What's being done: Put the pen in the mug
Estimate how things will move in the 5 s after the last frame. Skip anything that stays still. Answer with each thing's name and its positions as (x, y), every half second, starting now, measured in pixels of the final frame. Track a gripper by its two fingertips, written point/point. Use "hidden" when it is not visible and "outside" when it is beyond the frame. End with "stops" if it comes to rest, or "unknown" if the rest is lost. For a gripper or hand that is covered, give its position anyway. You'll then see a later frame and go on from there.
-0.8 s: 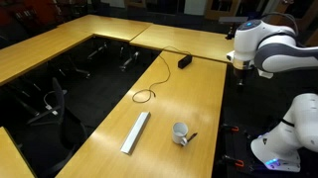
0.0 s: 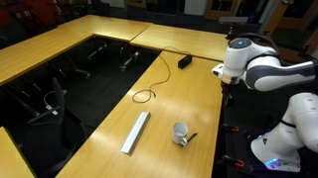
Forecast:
black pen: (189, 139) (189, 139) (189, 139) (189, 139) (189, 139) (189, 139) (189, 139) (189, 140) (189, 140) (190, 137) (193, 129)
gripper: (223, 94)/(226, 106) (208, 104)/(216, 116) (207, 112)/(218, 123) (205, 114)/(216, 124) (198, 122)/(209, 132) (194, 128)/(204, 138) (193, 131)/(201, 139) (190, 134)/(197, 140) (192, 135)/(193, 137) (196, 132)/(198, 133) (205, 123)/(208, 125)

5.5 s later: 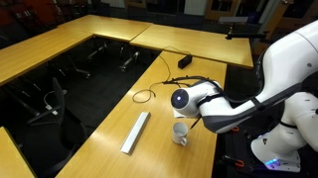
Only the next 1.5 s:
gripper: (200, 115)/(203, 116) (189, 115)/(191, 117) (178, 122)/(182, 126) (175, 119)/(185, 130)

